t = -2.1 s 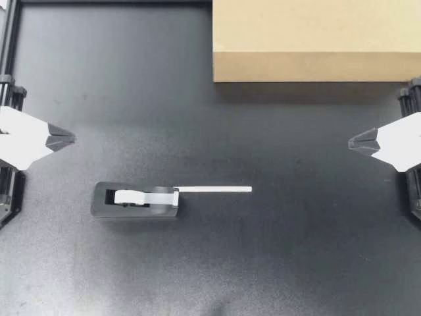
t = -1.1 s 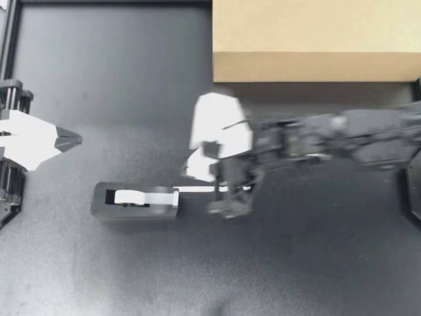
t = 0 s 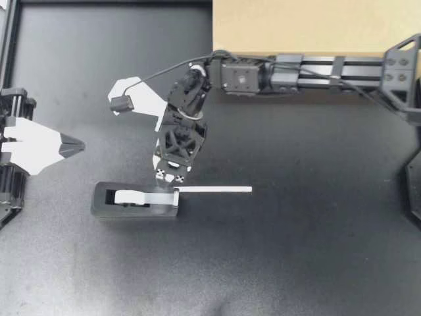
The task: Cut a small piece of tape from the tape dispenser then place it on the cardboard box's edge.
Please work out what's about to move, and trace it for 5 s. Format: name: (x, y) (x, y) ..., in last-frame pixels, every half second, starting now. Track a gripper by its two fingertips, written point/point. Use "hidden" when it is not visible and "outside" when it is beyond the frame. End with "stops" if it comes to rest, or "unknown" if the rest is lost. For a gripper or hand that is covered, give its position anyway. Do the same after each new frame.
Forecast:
small piece of translucent tape: (164, 198) (164, 198) (164, 198) (164, 198) (164, 199) (169, 199) (176, 198) (184, 198) (191, 187) (198, 169) (205, 138)
robot's left gripper: (74, 145)/(74, 145) (74, 146)/(74, 146) (74, 147)/(74, 147) (74, 146)/(74, 146) (74, 146)/(74, 146) (74, 146)/(74, 146) (74, 146)/(74, 146) (74, 146)/(74, 146) (74, 146)/(74, 146) (89, 150)/(89, 150) (125, 137)/(125, 140)
robot's right gripper: (161, 183)/(162, 181) (161, 193)/(166, 178) (161, 198)/(166, 183) (161, 206)/(166, 192) (159, 197)/(160, 196) (169, 197)/(169, 196) (183, 197)/(183, 195) (187, 197)/(187, 195) (191, 196)/(191, 195) (203, 171)/(203, 169) (212, 137)/(212, 136)

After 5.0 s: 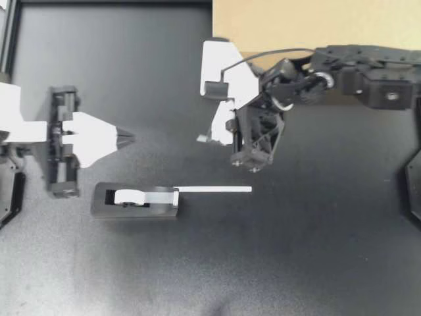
small piece of translucent tape: (205, 138) (193, 136) (190, 134) (190, 134) (192, 133) (200, 116) (218, 63) (217, 57) (216, 51) stops
robot's left gripper: (125, 137)/(125, 140) (158, 119)/(160, 150) (172, 120)/(174, 150) (179, 131)/(180, 139) (179, 134)/(179, 134) (186, 126)/(186, 127) (202, 56)/(202, 57) (204, 45)/(204, 45) (203, 47)/(203, 47) stops
robot's right gripper: (212, 137)/(212, 136) (202, 135)/(202, 133) (199, 133)/(199, 131) (198, 133)/(198, 131) (198, 135)/(198, 129) (215, 108)/(219, 84) (234, 63)/(240, 44) (235, 35)/(235, 34) (227, 45)/(228, 44) (224, 46)/(225, 45) (217, 41)/(217, 40)

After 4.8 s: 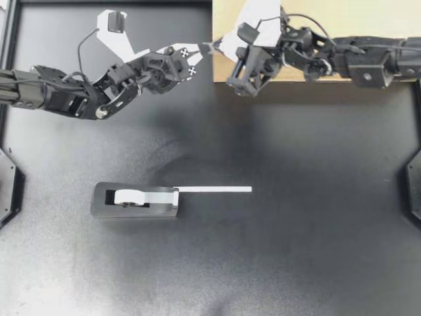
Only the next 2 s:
robot's left gripper: (202, 48)/(202, 48) (197, 50)/(206, 48) (188, 53)/(200, 55) (181, 85)/(188, 108) (182, 122)/(184, 149)
robot's right gripper: (219, 44)/(220, 43) (217, 41)/(217, 40) (217, 22)/(217, 21) (231, 85)/(231, 84) (244, 133)/(244, 131)

